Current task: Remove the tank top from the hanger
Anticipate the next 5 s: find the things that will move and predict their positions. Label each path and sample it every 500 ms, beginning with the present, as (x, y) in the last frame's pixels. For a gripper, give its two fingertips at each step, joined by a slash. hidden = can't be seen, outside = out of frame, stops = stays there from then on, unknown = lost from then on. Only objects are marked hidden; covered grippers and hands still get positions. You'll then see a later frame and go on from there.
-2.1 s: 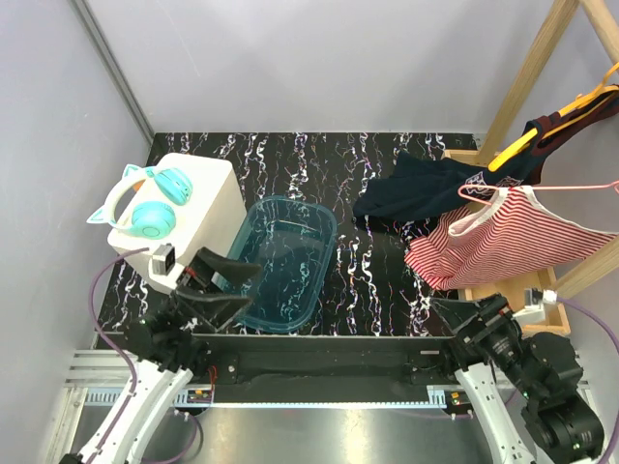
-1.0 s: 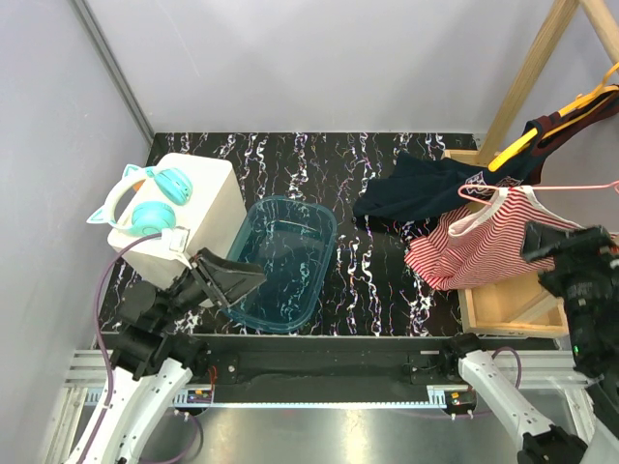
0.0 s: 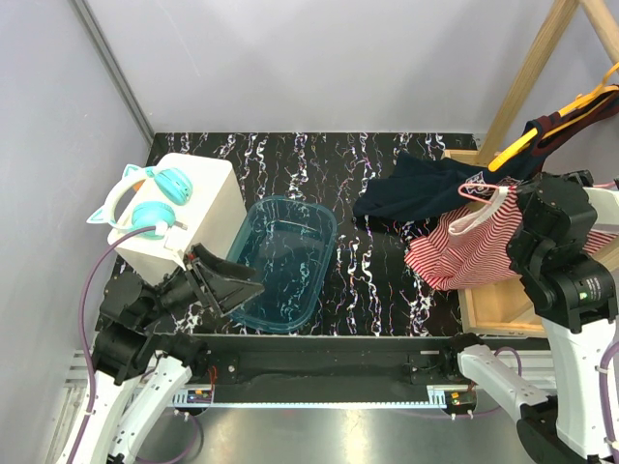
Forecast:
red and white striped tank top: (501, 241) (497, 248) (484, 258) (459, 273) (437, 286) (413, 305) (409, 311) (397, 311) (401, 326) (389, 318) (374, 298)
pink hanger: (566, 198) (565, 195) (538, 230) (461, 293) (420, 308) (418, 312) (421, 324) (422, 324) (434, 248) (461, 247) (506, 277)
robot's left gripper: (257, 269)/(264, 282) (256, 270)/(263, 284) (258, 268)/(266, 280) (263, 262)/(272, 271) (327, 268)/(342, 287) (365, 232)/(389, 247) (382, 226)/(382, 226) (372, 204)/(372, 204) (373, 243)/(373, 243) (377, 242)/(377, 242) (378, 183)/(378, 183)
robot's right gripper: (543, 172)/(548, 183) (550, 171)/(550, 171) (508, 222)/(508, 222) (435, 307)/(435, 307) (411, 330)/(411, 330) (417, 339)/(417, 339) (423, 357)/(423, 357) (427, 368)/(427, 368) (425, 294)/(425, 294) (408, 207)/(408, 207) (478, 311)/(478, 311)

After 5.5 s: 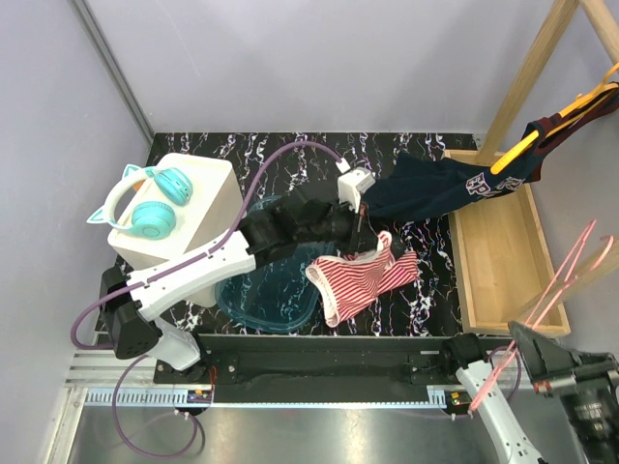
red and white striped tank top: (360, 279) (360, 284) (360, 285) (360, 285) (360, 285) (365, 286) (362, 284) (362, 276) (377, 283) (360, 234) (286, 268)
pink hanger: (547, 304) (566, 244) (571, 211) (576, 217) (579, 237) (580, 251) stops
robot's left gripper: (383, 245)/(383, 245) (384, 264)/(384, 264) (384, 273)/(384, 273) (386, 277)/(386, 277) (384, 277)/(384, 277) (375, 268)/(381, 272) (348, 281)/(369, 308) (338, 270)/(359, 294) (372, 303)/(372, 303) (348, 232)/(350, 233) (292, 263)/(293, 264)
robot's right gripper: (516, 318)/(516, 318) (549, 232)/(549, 232) (549, 186)/(549, 186) (574, 185)/(574, 185) (567, 205)/(544, 229) (533, 280)/(534, 302) (483, 312)/(495, 323) (483, 321)/(494, 329) (493, 329)/(502, 334) (496, 331)/(504, 335) (488, 326)/(497, 333)

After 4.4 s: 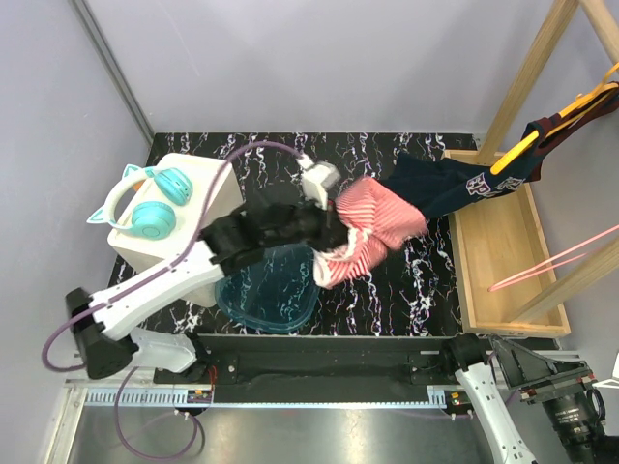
red and white striped tank top: (368, 230) (292, 265) (280, 270) stops
robot's left gripper: (355, 236)/(357, 237) (295, 259)/(297, 260) (278, 254)/(310, 262) (371, 220)/(385, 242) (488, 163)/(509, 203) (497, 162)/(523, 186) (474, 191)/(498, 227) (467, 174)/(496, 210) (489, 160)/(516, 187) (502, 140)/(522, 158) (510, 152)/(513, 154)
robot's right gripper: (496, 331)/(504, 335) (488, 326)/(497, 332) (488, 327)/(496, 333) (490, 329)/(498, 334) (498, 335)/(503, 338) (505, 340)/(508, 342) (508, 343)/(510, 343) (511, 346)/(512, 345) (517, 352)/(517, 348) stops

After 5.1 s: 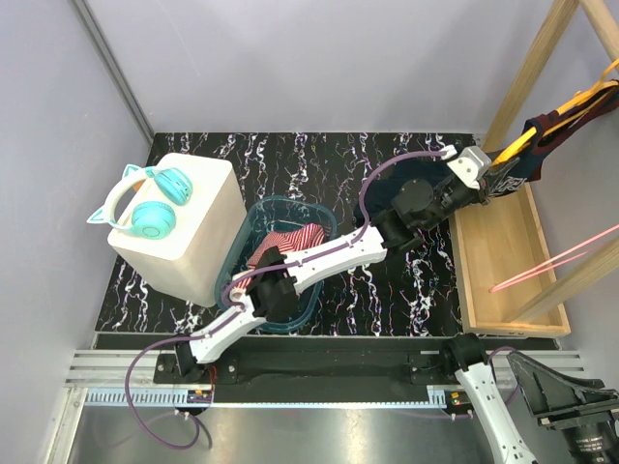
pink hanger: (580, 252) (580, 252) (578, 251) (570, 246) stops
navy tank top with maroon trim: (481, 172) (486, 174) (493, 202) (472, 229) (473, 236) stops
yellow hanger: (571, 112) (571, 117) (559, 142) (549, 150) (556, 163) (574, 167) stops
robot's left gripper: (510, 152)/(513, 154) (515, 141)/(519, 144) (518, 113)/(522, 117) (517, 127)/(522, 131) (512, 167)/(516, 171) (519, 202)/(537, 231) (511, 190)/(537, 226) (503, 173)/(534, 211) (500, 165)/(529, 201) (460, 170)/(494, 209) (474, 135)/(505, 172)
robot's right gripper: (516, 350)/(516, 348) (515, 349)/(514, 347) (507, 339)/(509, 341) (514, 324)/(519, 326) (569, 303)/(575, 304) outside outside outside (606, 353)/(602, 345) (609, 357)/(604, 348) (599, 360)/(594, 349)

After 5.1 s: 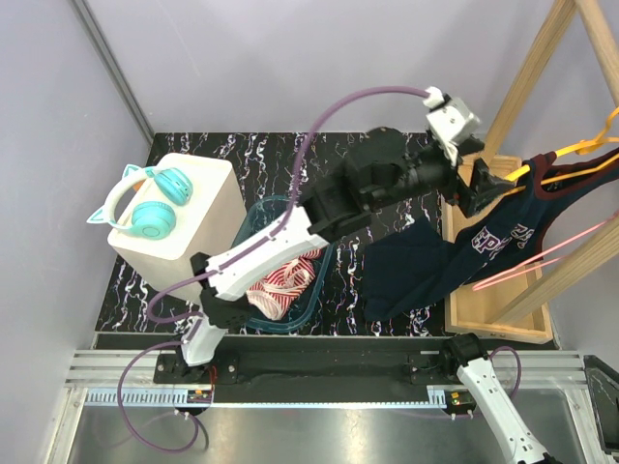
navy tank top with maroon trim: (474, 241) (474, 241) (475, 239) (480, 232) (475, 221) (425, 222) (360, 246) (361, 259) stops
yellow hanger: (573, 163) (573, 163) (575, 162) (580, 155) (553, 136) (438, 140) (344, 181) (354, 203) (360, 209) (350, 204) (348, 204)
robot's left gripper: (485, 146)/(514, 181) (509, 171)/(518, 181) (516, 178)/(519, 182) (523, 158)/(527, 162) (496, 143)/(500, 147) (343, 167)/(346, 171) (285, 220)/(288, 224) (301, 233)/(304, 236) (304, 236)/(306, 239) (296, 235)/(298, 238) (291, 234)/(293, 238)
robot's right gripper: (599, 362)/(593, 350) (595, 359)/(590, 348) (594, 358)/(589, 347) (586, 351)/(584, 343) (570, 339)/(571, 335) (507, 329)/(525, 322) (441, 247)/(466, 245) (425, 208)/(444, 211) (410, 212)/(435, 216) (417, 199)/(435, 204) (416, 201)/(432, 206)

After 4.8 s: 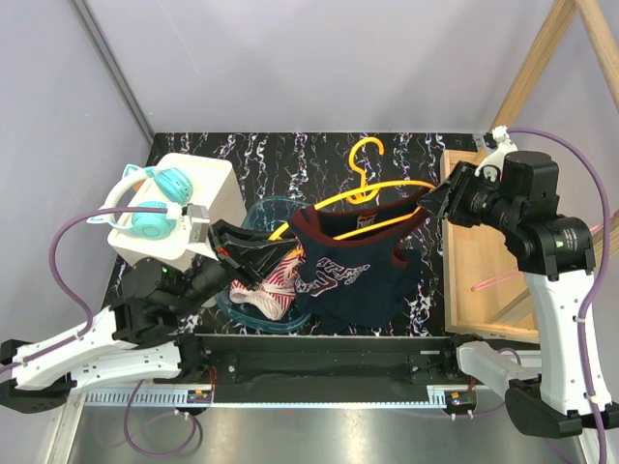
yellow hanger: (350, 205) (344, 202) (342, 202) (342, 204) (341, 204) (348, 197) (366, 196) (388, 202) (398, 207) (403, 211) (406, 210)
robot's left gripper: (294, 234)/(296, 238) (290, 235)/(292, 238) (287, 235)/(289, 239) (288, 237)/(290, 240) (281, 237)/(283, 240) (264, 234)/(265, 237) (307, 226)/(310, 229) (328, 228)/(331, 231) (351, 229)/(353, 232) (335, 214)/(349, 228) (259, 186)/(271, 220)
robot's right gripper: (420, 200)/(433, 204) (415, 203)/(430, 207) (414, 204)/(424, 208) (415, 203)/(420, 205) (427, 206)/(428, 206) (423, 218)/(424, 218) (425, 226)/(452, 230) (412, 182)/(439, 179) (401, 173)/(415, 171) (411, 172)/(411, 172) (414, 170)/(415, 170)

